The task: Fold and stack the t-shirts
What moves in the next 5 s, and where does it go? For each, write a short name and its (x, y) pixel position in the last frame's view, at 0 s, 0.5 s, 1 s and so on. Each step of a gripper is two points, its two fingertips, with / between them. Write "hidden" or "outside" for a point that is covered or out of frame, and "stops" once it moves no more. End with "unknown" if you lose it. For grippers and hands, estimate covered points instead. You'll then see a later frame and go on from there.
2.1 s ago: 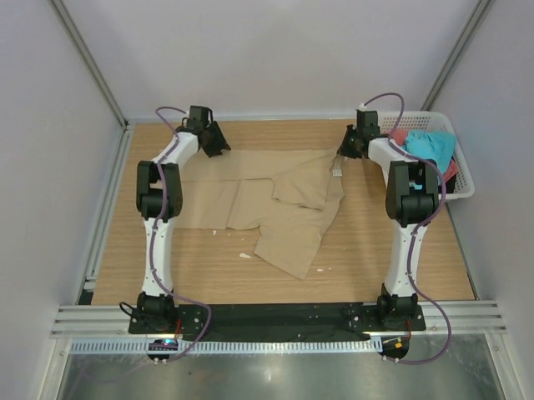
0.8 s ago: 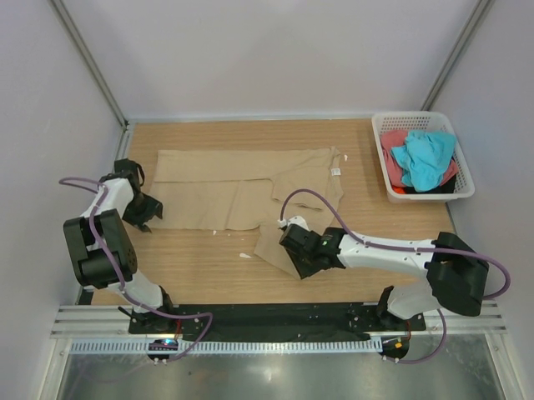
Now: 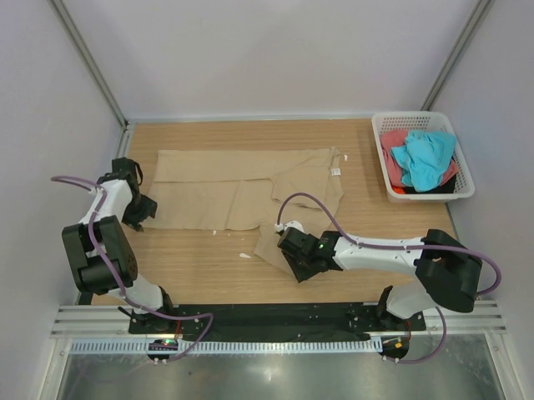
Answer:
tan t-shirt: (254, 199) (254, 199) (254, 199) (254, 199) (254, 201) (254, 202) (251, 198) (249, 192) (249, 190) stops
robot's left gripper: (143, 230)/(152, 218) (143, 230)/(151, 217) (144, 232)/(150, 222) (149, 226)/(149, 226) (149, 231)/(149, 231) (144, 229)/(144, 229) (142, 218)/(142, 218) (147, 209)/(147, 209) (153, 195)/(153, 195) (156, 188)/(156, 188) (155, 188)/(155, 188)
robot's right gripper: (296, 277)/(302, 274) (299, 276)/(299, 276) (297, 271)/(297, 271) (301, 265)/(301, 265) (309, 263)/(309, 263) (319, 257)/(319, 257) (311, 228)/(311, 228) (319, 202)/(319, 202) (324, 180)/(324, 180) (325, 179)/(325, 179) (325, 175)/(325, 175)

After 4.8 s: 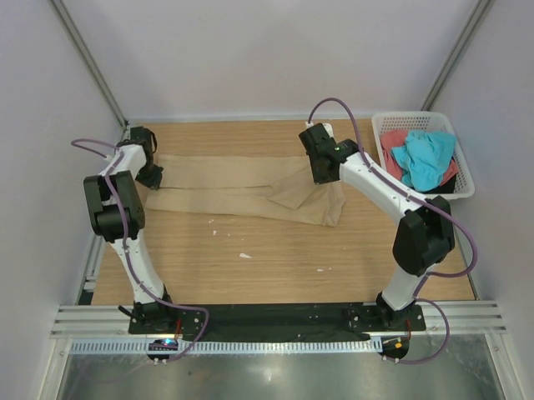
robot's left gripper: (157, 189)/(157, 189) (155, 190)/(155, 190) (156, 191)/(156, 191) (155, 191)/(155, 191) (155, 192)/(155, 192) (154, 192)/(154, 192) (153, 193)/(155, 191) (147, 187)/(154, 180) (167, 205)/(174, 198) (164, 202)/(171, 196) (158, 204)/(166, 198)
robot's right gripper: (325, 179)/(325, 179) (323, 171)/(323, 171) (321, 158)/(321, 158) (318, 158)/(318, 158) (319, 157)/(319, 157) (322, 156)/(322, 156) (316, 155)/(320, 153) (318, 180)/(328, 179) (330, 208)/(341, 208) (325, 206)/(334, 206) (338, 222)/(338, 222)

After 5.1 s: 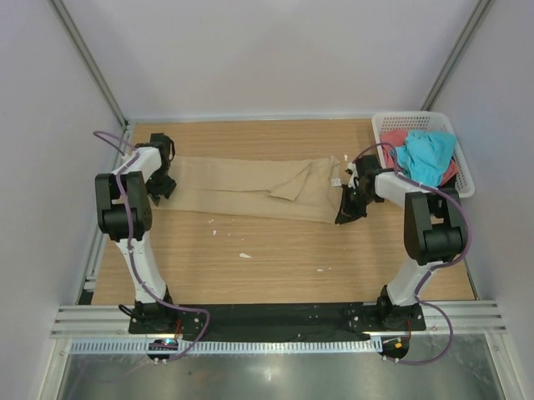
robot's left gripper: (157, 206)/(166, 199) (153, 215)/(164, 207) (171, 189)/(184, 180) (190, 193)/(203, 183) (192, 190)/(204, 181) (190, 190)/(202, 180) (190, 190)/(202, 180) (207, 192)/(219, 185) (203, 192)/(217, 185) stops
robot's right gripper: (338, 223)/(338, 223) (344, 227)/(350, 228) (340, 202)/(351, 206) (307, 191)/(319, 199) (297, 196)/(307, 204) (295, 196)/(298, 199) (277, 169)/(281, 172) (285, 175)/(293, 179) (290, 195)/(300, 203) stops

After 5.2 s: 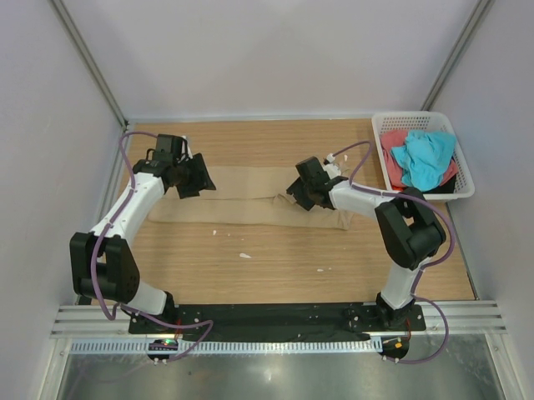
tan t-shirt: (251, 196) (251, 196) (251, 196) (251, 196) (251, 196) (251, 197) (251, 200) (253, 189) (257, 183) (255, 188) (249, 195)
robot's left gripper: (201, 193)/(214, 187) (201, 193)/(214, 187) (201, 194)/(214, 188) (201, 194)/(214, 188) (204, 195)/(217, 189) (193, 212)/(206, 204) (183, 234)/(194, 225) (184, 212)/(197, 203) (212, 217)/(221, 212) (208, 239)/(218, 231) (200, 246)/(210, 238)
robot's right gripper: (288, 193)/(297, 201) (292, 198)/(295, 200) (287, 185)/(287, 185) (277, 172)/(278, 172) (281, 164)/(288, 166) (313, 204)/(318, 206) (328, 200)/(333, 202) (323, 166)/(328, 167) (324, 144)/(332, 145) (335, 164)/(345, 167) (332, 175)/(339, 179)

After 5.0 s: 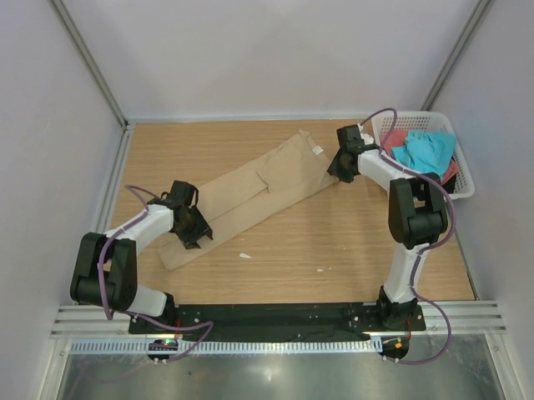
tan t-shirt: (249, 195) (250, 195) (258, 193) (263, 189) (259, 193) (247, 205) (244, 208) (244, 207) (254, 200) (263, 194) (263, 194)
robot's left gripper: (200, 246)/(210, 238) (199, 247)/(209, 238) (200, 230)/(212, 219) (198, 206)/(212, 197) (194, 233)/(205, 224) (178, 250)/(188, 239) (167, 236)/(179, 224) (175, 226)/(187, 213) (184, 225)/(197, 213) (187, 220)/(201, 209) (185, 197)/(199, 187)
robot's right gripper: (332, 174)/(339, 178) (340, 180)/(341, 181) (346, 163)/(347, 163) (345, 156)/(355, 160) (321, 187)/(333, 192) (329, 176)/(341, 185) (327, 171)/(335, 180) (326, 157)/(330, 162) (330, 144)/(330, 144) (334, 143)/(342, 150) (302, 199)/(312, 206)

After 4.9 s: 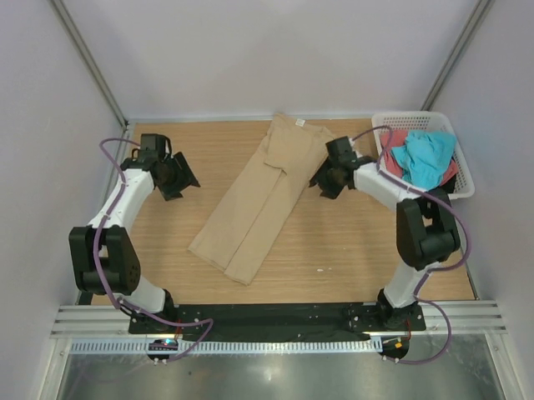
tan t-shirt: (263, 194) (263, 194) (263, 194) (263, 194) (268, 198) (286, 214) (290, 217) stops
robot's left gripper: (184, 195)/(199, 185) (188, 200)/(202, 190) (190, 200)/(203, 190) (190, 200)/(203, 190) (196, 211)/(210, 202) (227, 250)/(244, 247) (242, 279)/(256, 277) (245, 289)/(250, 289) (245, 291)/(256, 289) (251, 295)/(251, 295) (253, 291)/(253, 291)
robot's right gripper: (312, 186)/(322, 194) (270, 247)/(282, 253) (254, 269)/(263, 273) (249, 279)/(256, 281) (265, 285)/(265, 285) (326, 301)/(326, 301) (325, 300)/(325, 300) (325, 300)/(325, 300) (326, 299)/(326, 299) (326, 299)/(326, 299) (327, 292)/(327, 292)

